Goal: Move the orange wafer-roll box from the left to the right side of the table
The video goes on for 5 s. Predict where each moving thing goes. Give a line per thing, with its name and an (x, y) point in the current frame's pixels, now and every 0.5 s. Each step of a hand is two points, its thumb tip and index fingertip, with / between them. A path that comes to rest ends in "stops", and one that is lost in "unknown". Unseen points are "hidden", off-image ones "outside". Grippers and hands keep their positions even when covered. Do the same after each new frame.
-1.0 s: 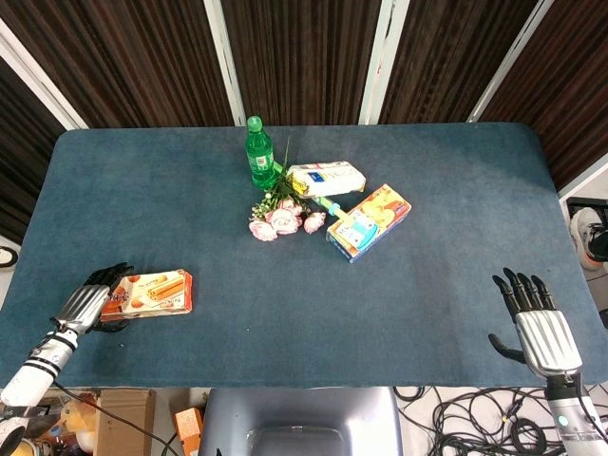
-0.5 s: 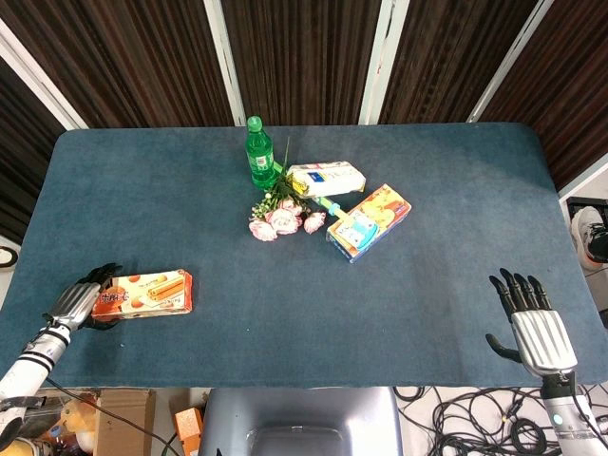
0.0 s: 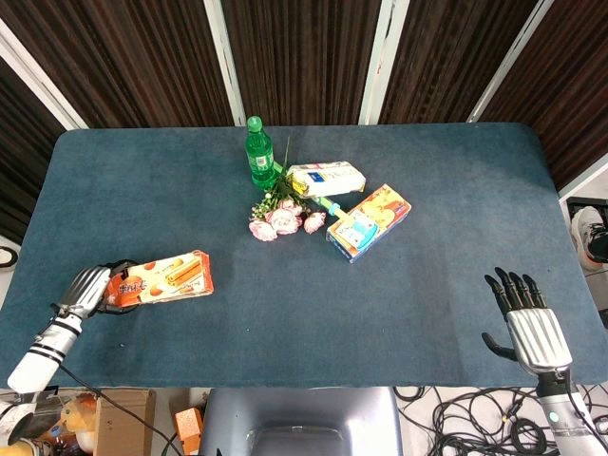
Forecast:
orange wafer-roll box: (159, 279) (223, 274) (243, 269) (247, 263) (248, 262) (246, 262) (246, 261) (277, 258) (346, 270) (397, 285) (394, 290)
left robot hand: (137, 306)/(139, 265) (196, 295)/(202, 251) (214, 288)/(223, 244) (218, 285)/(227, 240) (219, 285)/(229, 240) (219, 285)/(229, 240) (218, 284)/(225, 232) (183, 280)/(182, 216) (128, 293)/(127, 230) (117, 310)/(116, 249) (112, 322)/(112, 261)
right robot hand: (483, 333)/(486, 276) (410, 310)/(403, 247) (336, 299)/(318, 229) (301, 299)/(281, 231) (288, 292)/(271, 231) (279, 287)/(268, 237) (279, 285)/(269, 235) (310, 284)/(299, 234) (377, 296)/(367, 248) (425, 311)/(417, 262) (440, 320)/(431, 261)

